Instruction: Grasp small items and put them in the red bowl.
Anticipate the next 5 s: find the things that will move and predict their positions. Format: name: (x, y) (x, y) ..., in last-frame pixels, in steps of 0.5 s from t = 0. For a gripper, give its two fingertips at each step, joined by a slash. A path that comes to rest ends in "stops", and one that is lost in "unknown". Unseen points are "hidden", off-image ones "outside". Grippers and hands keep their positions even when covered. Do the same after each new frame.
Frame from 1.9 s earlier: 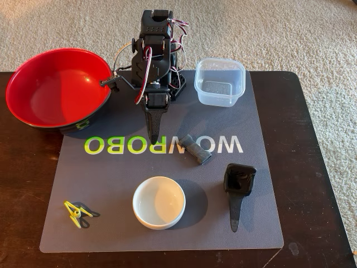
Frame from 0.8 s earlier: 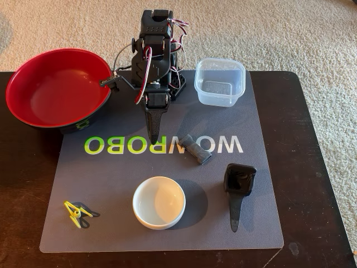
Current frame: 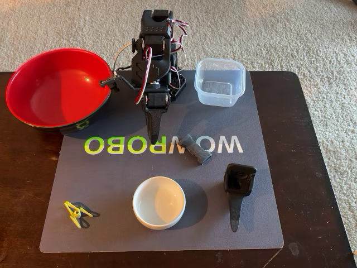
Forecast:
black plastic gripper part: (239, 190) (239, 190) (239, 190) (239, 190) (239, 190) (237, 187) (234, 182) (231, 178) (177, 147) (110, 109) (56, 78)
black robot gripper: (154, 142)/(153, 145) (170, 141)/(176, 140) (184, 130)/(197, 128) (214, 125)/(238, 125) (239, 147)/(261, 152) (241, 165)/(256, 172) (235, 169)/(247, 176) (230, 173)/(237, 180) (179, 147)/(182, 153) (117, 113)/(117, 118) (66, 86)/(63, 90)

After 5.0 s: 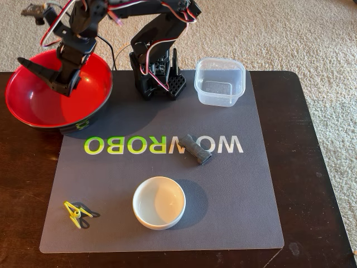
black plastic gripper part: (56, 78) (47, 93) (58, 108) (61, 107) (62, 107) (62, 107) (62, 107) (62, 107) (62, 107) (52, 106) (48, 92)
small white bowl: (159, 203) (159, 203) (159, 203) (159, 203) (152, 202) (133, 200) (115, 198) (91, 150) (79, 103) (79, 98) (71, 104)
black robot gripper: (66, 86)/(63, 90) (59, 97)/(56, 103) (59, 97)/(52, 106) (117, 139)/(124, 146) (145, 166)/(158, 172) (127, 170)/(135, 177) (109, 175)/(112, 181) (90, 128)/(90, 135) (85, 86)/(84, 91) (87, 83)/(85, 87) (90, 88)/(84, 103)

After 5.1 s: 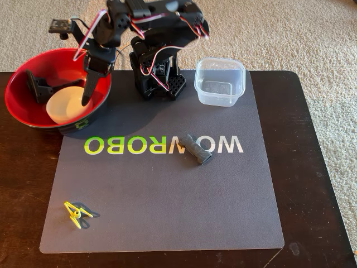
dark grey fabric roll: (195, 150) (195, 150) (193, 151) (192, 153) (182, 154) (138, 151) (109, 130) (83, 104) (70, 88) stops
black robot gripper: (90, 89)/(84, 106) (136, 95)/(172, 103) (152, 116)/(181, 120) (169, 136)/(190, 137) (174, 152)/(189, 150) (135, 148)/(146, 151) (111, 130)/(118, 138) (91, 108)/(93, 122) (80, 95)/(82, 112) (68, 94)/(73, 110) (68, 95)/(74, 111)

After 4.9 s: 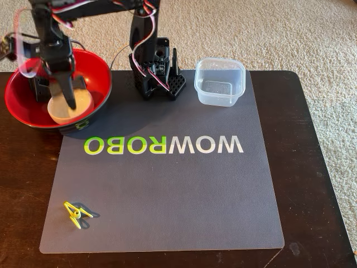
dark grey fabric roll: (68, 87) (66, 94) (65, 101) (70, 109) stops
yellow clip: (76, 213) (76, 213) (76, 213) (76, 213) (76, 213) (76, 213) (78, 209) (75, 200) (50, 117) (53, 98) (65, 99)
black robot gripper: (69, 94)/(74, 110) (67, 99)/(73, 117) (66, 104)/(73, 123) (59, 113)/(64, 133) (60, 170)/(60, 193) (70, 198)/(69, 224) (77, 208)/(77, 222) (73, 201)/(73, 211) (49, 117)/(48, 127) (58, 99)/(68, 112) (77, 102)/(99, 119)

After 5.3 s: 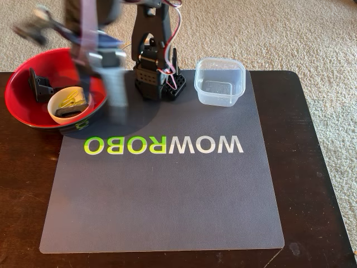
clear plastic container: (220, 82) (220, 82) (220, 82) (220, 88) (204, 116) (132, 150) (72, 100) (55, 85) (59, 86) stops
black robot gripper: (88, 104)/(118, 123) (179, 111)/(220, 92) (191, 101)/(217, 74) (198, 111)/(207, 98) (180, 128)/(187, 122) (107, 130)/(113, 133) (72, 78)/(72, 83) (54, 65)/(52, 71) (54, 59)/(50, 65) (39, 64)/(25, 70) outside

